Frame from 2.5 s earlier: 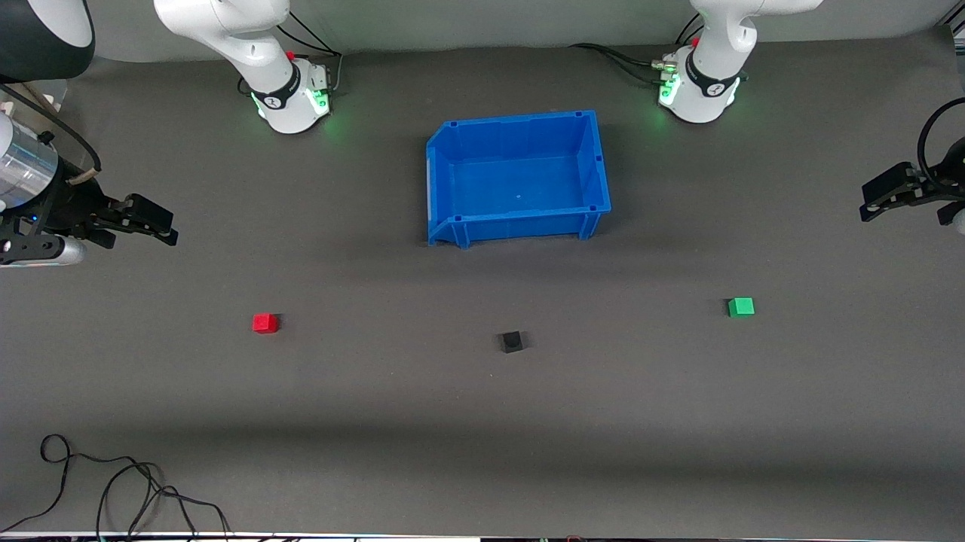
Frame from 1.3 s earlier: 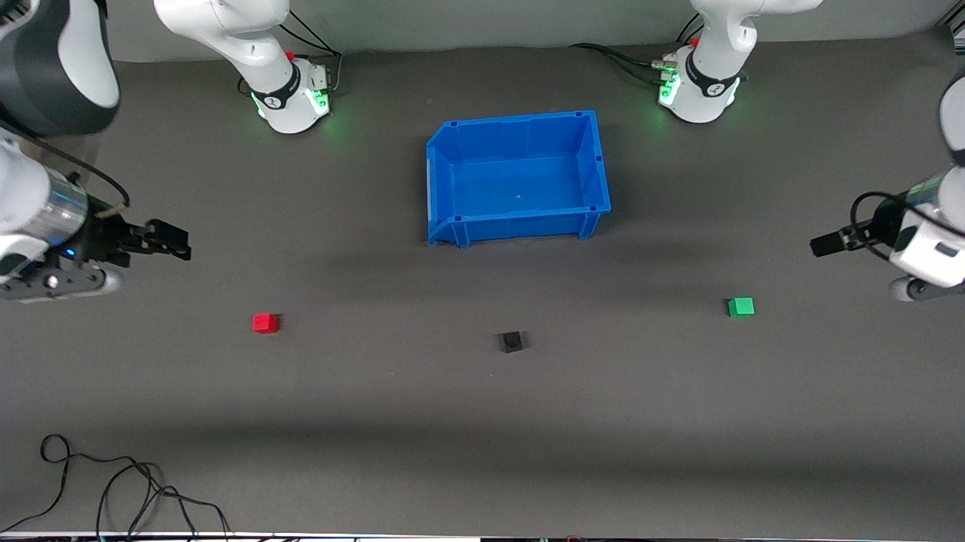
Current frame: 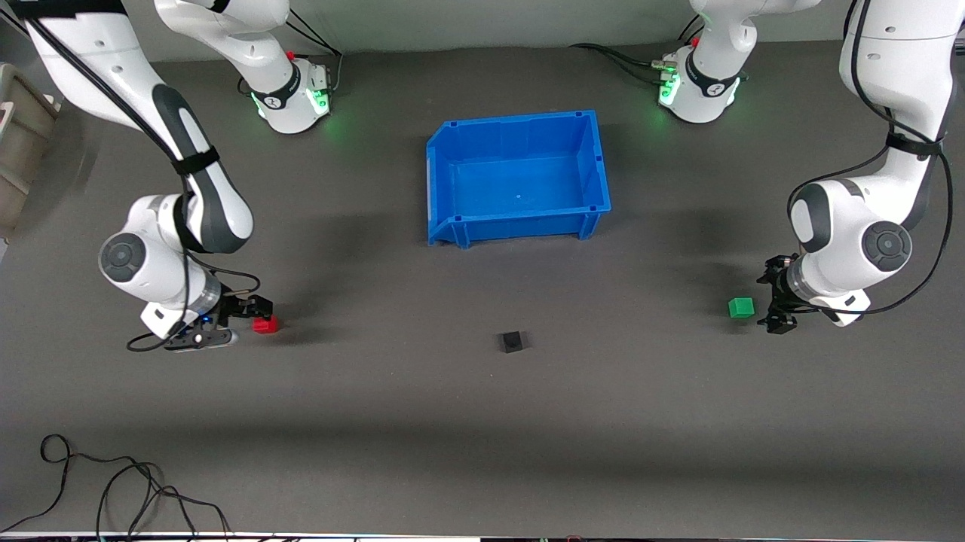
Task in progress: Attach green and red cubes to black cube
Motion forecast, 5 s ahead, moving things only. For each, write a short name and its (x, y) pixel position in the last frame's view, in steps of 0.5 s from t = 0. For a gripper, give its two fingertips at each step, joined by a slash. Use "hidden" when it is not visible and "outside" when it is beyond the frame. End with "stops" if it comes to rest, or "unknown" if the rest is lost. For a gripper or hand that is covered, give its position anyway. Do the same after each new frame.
red cube: (265, 322) (265, 322) (265, 322) (265, 322) (265, 322) (265, 322) (270, 324) (339, 327) (401, 323) (442, 332) (470, 338)
green cube: (740, 307) (740, 307) (740, 307) (734, 321) (728, 336) (666, 352) (656, 359) (606, 354) (563, 346) (548, 347) (533, 340)
robot's left gripper: (763, 321)/(762, 282) (744, 325)/(741, 292) (748, 326)/(744, 297) (747, 324)/(744, 308) (730, 346)/(728, 328) (668, 364)/(665, 345) (661, 369)/(658, 350) (615, 364)/(612, 346) (570, 351)/(565, 335) (556, 353)/(551, 337) (539, 344)/(534, 328)
robot's right gripper: (228, 323)/(268, 318) (245, 331)/(283, 326) (253, 330)/(284, 327) (258, 331)/(280, 329) (256, 334)/(278, 333) (260, 334)/(277, 333) (268, 335)/(283, 337) (342, 333)/(350, 344) (398, 322)/(402, 338) (437, 330)/(439, 347) (462, 334)/(463, 351)

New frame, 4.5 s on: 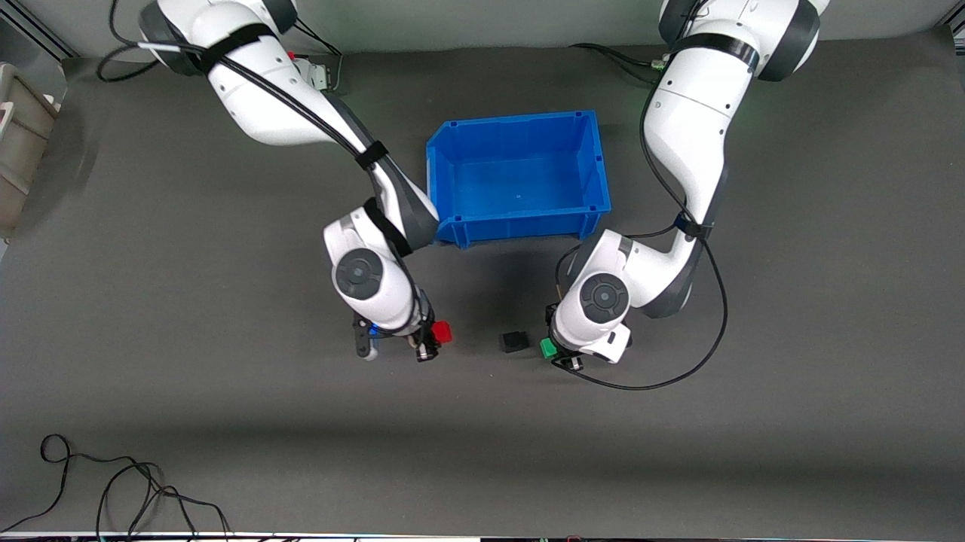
red cube: (440, 331) (468, 337) (483, 336) stops
green cube: (549, 348) (534, 340) (526, 336) (517, 333) stops
robot's left gripper: (558, 354)/(552, 337) (539, 344)/(534, 328) (535, 344)/(530, 328) (525, 340)/(521, 324) (526, 343)/(522, 323) (530, 356)/(523, 317) (581, 364)/(588, 320) (681, 329)/(716, 294) (777, 285)/(829, 267) (816, 230)/(878, 223) (825, 226)/(889, 222)
robot's right gripper: (435, 329)/(438, 346) (459, 335)/(460, 352) (478, 332)/(478, 349) (477, 331)/(477, 348) (476, 332)/(477, 348) (475, 331)/(476, 357) (466, 327)/(470, 368) (373, 293)/(398, 335) (224, 237)/(273, 265) (105, 230)/(162, 237) (119, 260)/(173, 260)

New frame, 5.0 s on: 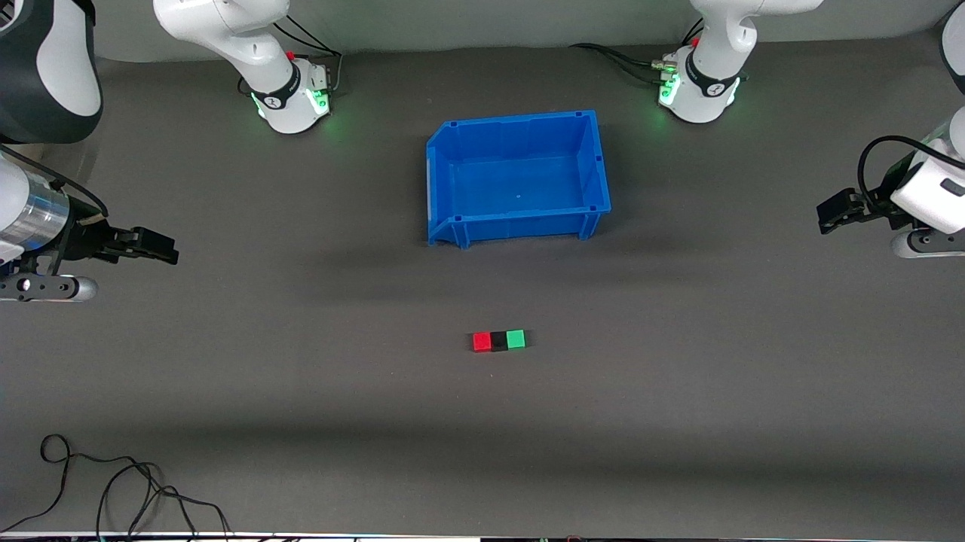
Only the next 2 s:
robot's right gripper: (120, 258)/(174, 259) (114, 267)/(170, 265) (113, 273)/(170, 269) (93, 267)/(150, 263) (95, 234)/(151, 231)

